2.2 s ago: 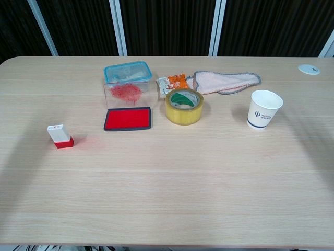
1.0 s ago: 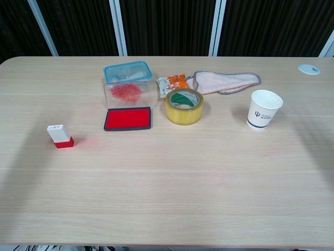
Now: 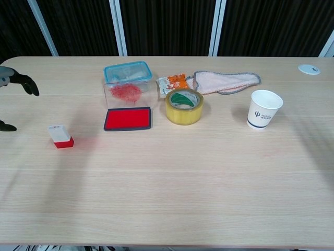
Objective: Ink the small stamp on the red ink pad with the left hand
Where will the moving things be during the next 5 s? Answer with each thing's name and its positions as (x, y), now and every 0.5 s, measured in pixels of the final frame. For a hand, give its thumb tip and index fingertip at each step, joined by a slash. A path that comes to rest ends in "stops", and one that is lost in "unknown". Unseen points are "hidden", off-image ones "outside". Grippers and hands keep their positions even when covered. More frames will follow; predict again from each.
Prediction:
small white and red stamp: (61, 136) (61, 136) (61, 136) (61, 137) (61, 137) (65, 132) (72, 115) (96, 103) (111, 105) (116, 111) (117, 112)
five-fingered robot hand: (15, 129)/(38, 95) (38, 137)/(54, 112) (52, 140)/(62, 123) (56, 140)/(63, 128) (60, 139)/(65, 129) (63, 134)/(68, 125) (70, 117)/(75, 107) (95, 104)/(99, 95) (111, 107)/(115, 98) (115, 114)/(120, 104) (116, 115)/(122, 105)

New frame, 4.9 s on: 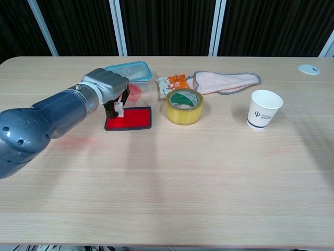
small white and red stamp: (117, 112) (116, 112) (116, 112) (115, 112) (115, 112) (115, 108) (102, 107) (76, 118) (76, 131) (80, 135) (80, 136)
five-fingered robot hand: (116, 115)/(122, 105) (116, 115)/(121, 106) (115, 115)/(121, 106) (114, 115)/(120, 106) (115, 116)/(120, 106) (115, 111)/(119, 102) (101, 110)/(106, 100) (75, 121)/(80, 111) (76, 133)/(80, 123) (79, 137)/(84, 128) (79, 139)/(86, 127)

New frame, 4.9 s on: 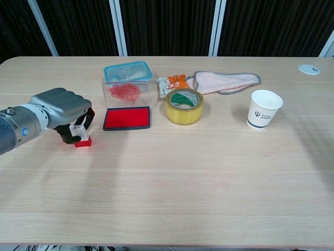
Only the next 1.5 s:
five-fingered robot hand: (80, 139)/(85, 129) (73, 142)/(92, 118) (64, 141)/(92, 99) outside

